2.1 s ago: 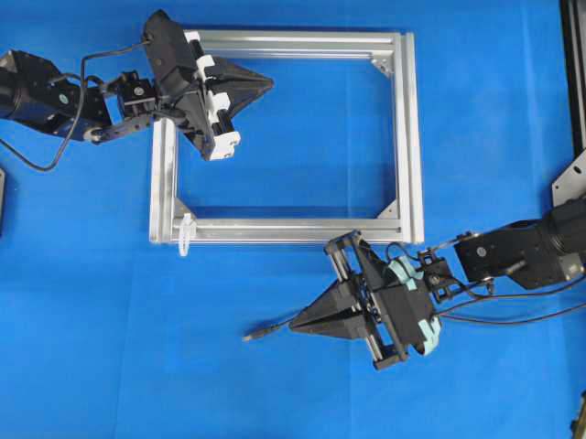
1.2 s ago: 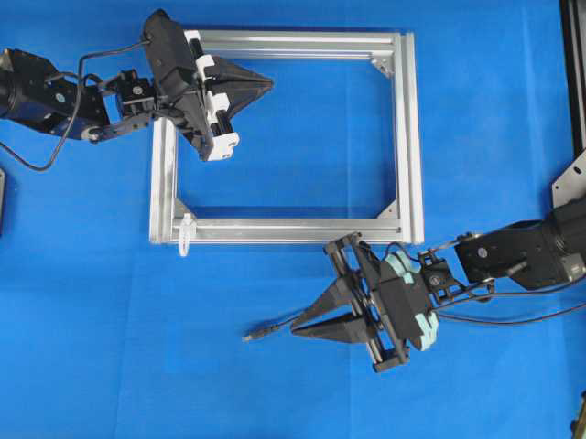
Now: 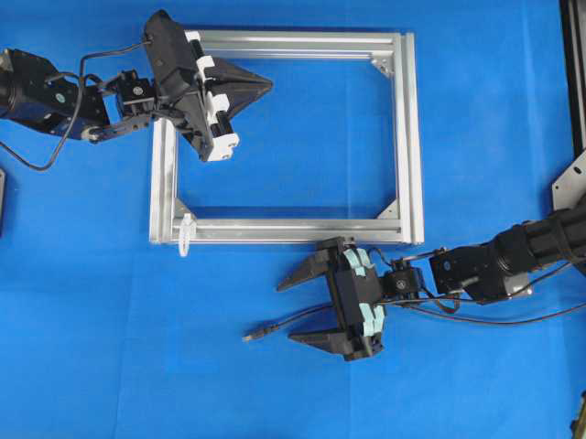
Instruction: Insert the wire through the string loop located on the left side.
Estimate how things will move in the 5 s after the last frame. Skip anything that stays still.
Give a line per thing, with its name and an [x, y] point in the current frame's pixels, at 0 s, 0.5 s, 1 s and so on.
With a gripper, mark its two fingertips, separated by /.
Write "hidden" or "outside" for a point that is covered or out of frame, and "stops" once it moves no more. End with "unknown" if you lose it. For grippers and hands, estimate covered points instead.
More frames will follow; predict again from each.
black wire with plug: [416, 312] [415, 312] [414, 313] [413, 311] [413, 310] [413, 309] [413, 309] [412, 301] [410, 277] [412, 263] [411, 262]
robot's right gripper: [290, 345]/[280, 289] [286, 327]/[282, 307] [285, 320]/[284, 318] [286, 321]/[286, 320] [288, 320]/[288, 319] [289, 321]/[288, 319] [289, 321]/[289, 319] [289, 321]/[289, 319] [279, 271]/[279, 269] [279, 239]/[279, 238] [279, 239]/[279, 238]

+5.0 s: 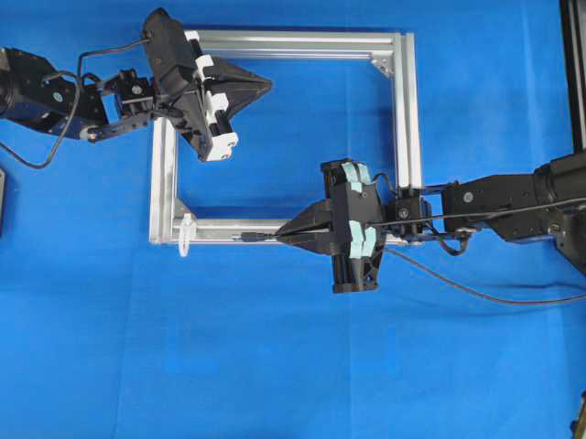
black wire with plug: [412, 262] [403, 265] [394, 267] [394, 267] [394, 268] [393, 268] [392, 268] [384, 270] [370, 274] [364, 276] [363, 276]
robot's left gripper: [263, 89]/[265, 93] [263, 89]/[265, 93] [263, 89]/[265, 93] [263, 89]/[265, 93] [263, 89]/[265, 93] [263, 89]/[265, 93] [263, 89]/[265, 93] [263, 89]/[265, 93] [261, 90]/[263, 94] [261, 90]/[262, 94] [225, 100]/[226, 104]
robot's right gripper: [279, 240]/[279, 238] [258, 238]/[258, 236] [240, 233]/[240, 232] [240, 233]/[240, 232] [240, 233]/[240, 232] [239, 233]/[239, 232] [240, 234]/[240, 233] [223, 237]/[223, 236] [194, 239]/[194, 238] [188, 240]/[188, 238] [188, 240]/[188, 238]

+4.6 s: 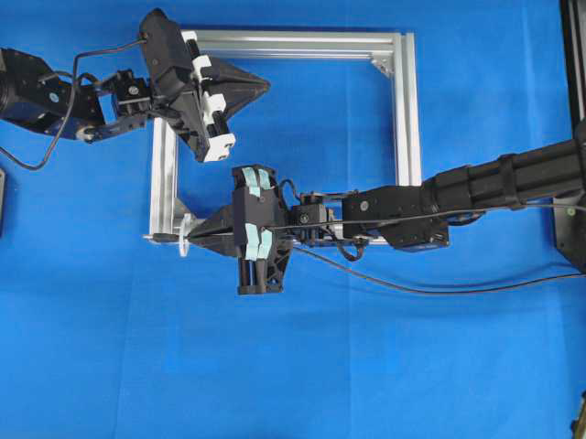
robot's left gripper: [261, 90]/[262, 94] [215, 101]/[217, 105] [146, 107]/[147, 110] [144, 138]/[145, 142] [140, 215]/[140, 220] [146, 211]/[142, 239] [149, 196]/[138, 259] [165, 206]/[156, 266] [167, 206]/[158, 266] [161, 233]/[160, 242] [161, 234]/[160, 242]

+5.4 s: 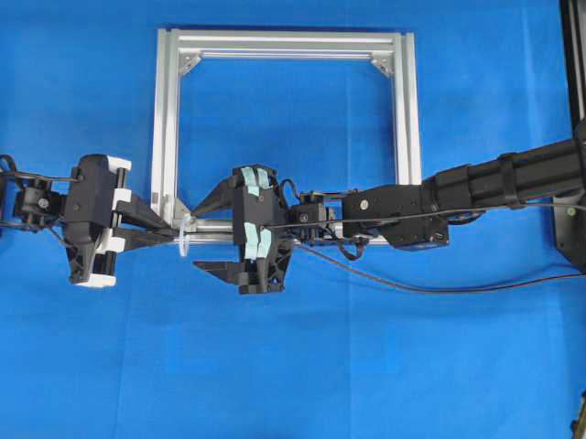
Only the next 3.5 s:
black wire with plug: [363, 275] [346, 279] [324, 283] [325, 283] [341, 278] [348, 276] stops
robot's left gripper: [161, 234]/[160, 242] [126, 231]/[125, 239] [83, 222]/[81, 231] [81, 222]/[79, 231] [85, 200]/[74, 255] [87, 197]/[74, 251] [92, 179]/[81, 235] [92, 178]/[81, 234]
robot's right gripper: [189, 270]/[192, 208] [189, 270]/[192, 209] [189, 270]/[192, 209] [189, 268]/[192, 207] [189, 270]/[192, 209] [183, 264]/[186, 199] [180, 250]/[182, 179] [183, 250]/[185, 180]

